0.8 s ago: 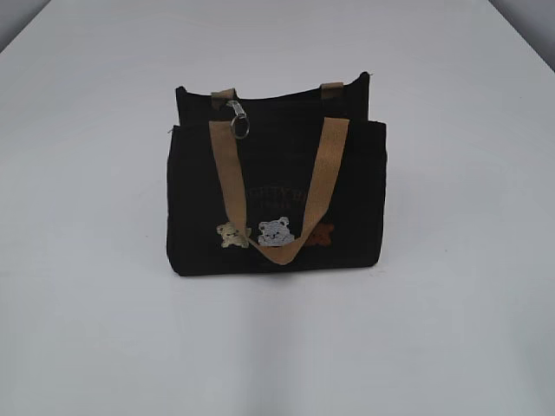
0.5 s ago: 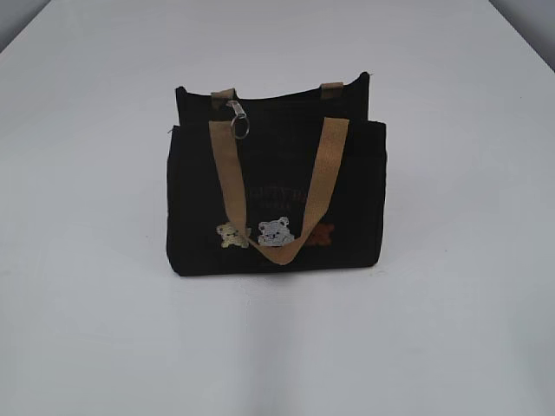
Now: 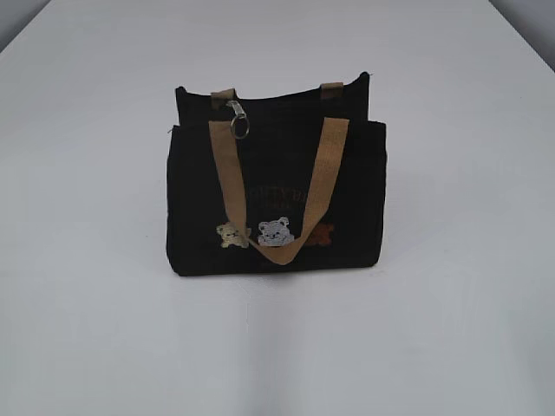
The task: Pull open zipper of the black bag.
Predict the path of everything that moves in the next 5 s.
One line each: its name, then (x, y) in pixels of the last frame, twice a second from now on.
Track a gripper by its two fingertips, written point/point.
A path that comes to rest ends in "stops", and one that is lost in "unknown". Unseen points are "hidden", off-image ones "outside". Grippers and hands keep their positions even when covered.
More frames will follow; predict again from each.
robot's left gripper: outside outside (46, 131)/(76, 148) (133, 179)/(151, 210) (191, 162)/(204, 186) (211, 176)/(213, 180) (211, 176)/(213, 180) (210, 176)/(212, 180) (213, 175)/(215, 179) (109, 243)/(130, 244) outside
robot's right gripper: outside outside outside outside outside (378, 144)/(408, 134) (244, 106)/(274, 113) (238, 122)/(239, 122) (362, 101)/(376, 103) (459, 179)/(505, 170) outside

